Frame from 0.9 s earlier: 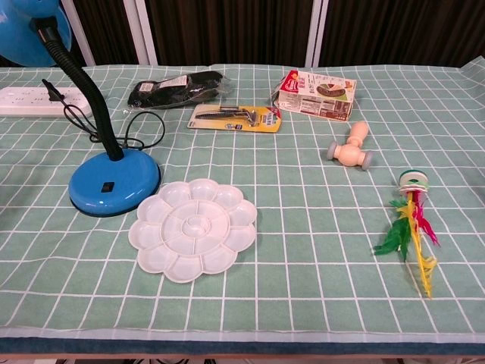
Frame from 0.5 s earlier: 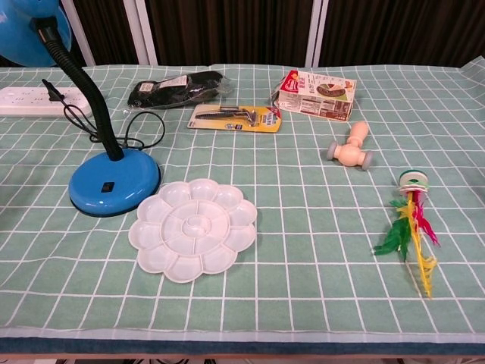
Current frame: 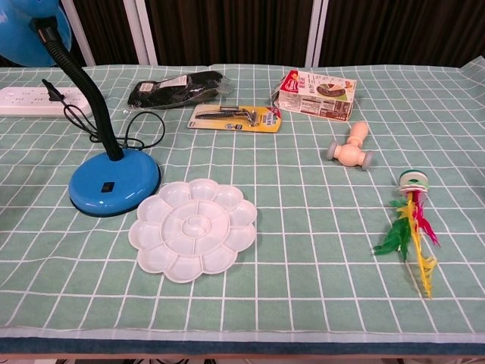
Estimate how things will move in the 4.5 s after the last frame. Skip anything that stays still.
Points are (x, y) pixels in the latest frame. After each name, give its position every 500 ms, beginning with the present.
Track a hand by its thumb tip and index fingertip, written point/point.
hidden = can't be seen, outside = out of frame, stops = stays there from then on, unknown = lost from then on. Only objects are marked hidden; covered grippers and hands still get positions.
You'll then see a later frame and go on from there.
left robot hand: outside outside (39, 206)/(80, 169) (57, 209)/(95, 176) (65, 210)/(102, 181) (69, 212)/(106, 186) (72, 214)/(109, 188) (71, 217)/(109, 190) (45, 165)/(76, 144) outside

